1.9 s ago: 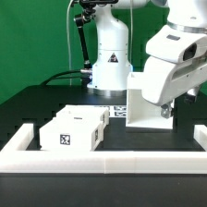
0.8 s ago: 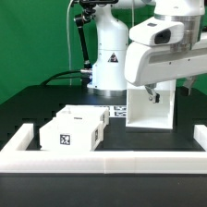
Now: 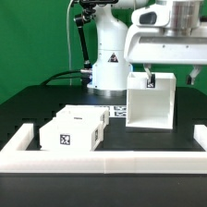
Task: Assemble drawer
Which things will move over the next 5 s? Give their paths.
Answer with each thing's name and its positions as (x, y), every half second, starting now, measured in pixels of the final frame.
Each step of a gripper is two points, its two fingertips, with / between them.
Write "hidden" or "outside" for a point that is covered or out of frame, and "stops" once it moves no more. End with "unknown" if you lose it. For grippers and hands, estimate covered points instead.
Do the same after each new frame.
white drawer housing: (151, 101) (151, 101) (151, 101) (151, 101) (150, 100) (148, 100) (149, 103) (154, 109) (158, 114) (160, 116) (161, 118)
gripper: (155, 82)/(186, 82) (151, 71)/(180, 72) (157, 77)/(184, 78) (159, 83)/(186, 84) (166, 84)/(178, 84) (171, 84)/(172, 84) (171, 85)/(173, 85) (180, 92)/(181, 92) (181, 93)/(183, 93) (187, 98)/(189, 98) (191, 100)/(193, 99)

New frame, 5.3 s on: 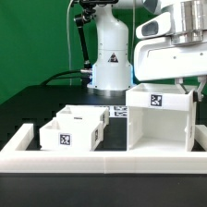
white drawer housing: (161, 119) (166, 119) (172, 120) (179, 121) (182, 122) stops
gripper: (192, 101)/(194, 101) (186, 100)/(189, 99) (190, 99)/(191, 99) (197, 103)/(198, 104) (198, 106)/(199, 107) (193, 99)/outside (183, 78)/outside (168, 79)/outside (157, 82)/(198, 75) (105, 94)/(142, 90) (103, 96)/(140, 93)

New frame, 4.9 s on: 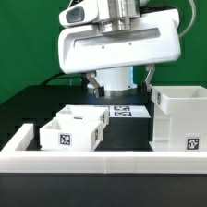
white drawer tray with knob: (71, 135) (71, 135) (71, 135) (71, 135) (71, 135) (71, 135) (71, 135) (76, 134) (81, 135) (90, 136) (104, 136)
gripper: (104, 95)/(142, 91) (84, 110)/(118, 110) (79, 116)/(112, 115) (76, 131)/(108, 132) (79, 139)/(110, 141) (89, 140)/(103, 141) (95, 140)/(97, 141) (96, 135)/(98, 135) (96, 136)/(98, 135) (98, 134)/(99, 133) (100, 133)/(100, 132)

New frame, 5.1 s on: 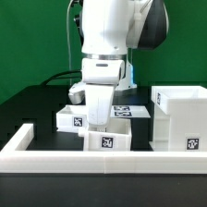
white drawer tray with knob: (107, 136) (117, 137) (129, 137) (136, 139) (138, 139) (140, 139) (141, 139) (140, 140) (142, 140) (146, 140) (148, 141)
gripper: (101, 133)/(102, 132) (111, 133)/(111, 132) (118, 134)/(118, 133) (124, 137)/(124, 136) (131, 137)/(130, 137) (124, 138)/(124, 137) (130, 138)/(130, 137) (136, 138)/(136, 137) (132, 138)/(132, 137) (135, 138)/(135, 137) (137, 137)/(137, 136)

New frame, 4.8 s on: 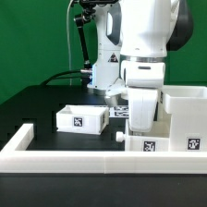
white drawer tray with knob: (148, 140) (147, 142) (147, 142) (147, 142) (147, 142) (150, 142) (155, 141) (159, 142) (164, 142) (174, 142) (180, 142)
gripper: (137, 137)/(137, 137) (136, 138)/(136, 135) (138, 129)/(137, 119) (117, 131)/(116, 120) (111, 140)/(110, 127) (120, 147)/(119, 134) (127, 147)/(126, 134) (123, 147)/(123, 135) (135, 149)/(129, 137) (152, 148)/(146, 136) (140, 149)/(134, 137)

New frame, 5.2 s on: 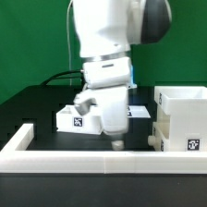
white drawer tray: (82, 119) (82, 119) (82, 119) (82, 119) (82, 119) (82, 119) (82, 119) (82, 119) (84, 119) (94, 118) (104, 116)
gripper: (120, 148)/(118, 136) (85, 119)/(89, 111) (76, 112)/(84, 105) (72, 112)/(89, 106) (77, 112)/(103, 107) (77, 111)/(105, 107) (89, 112)/(115, 110) (92, 123)/(119, 122) (97, 124)/(115, 123) (107, 123)/(109, 123) (122, 116)/(124, 116)

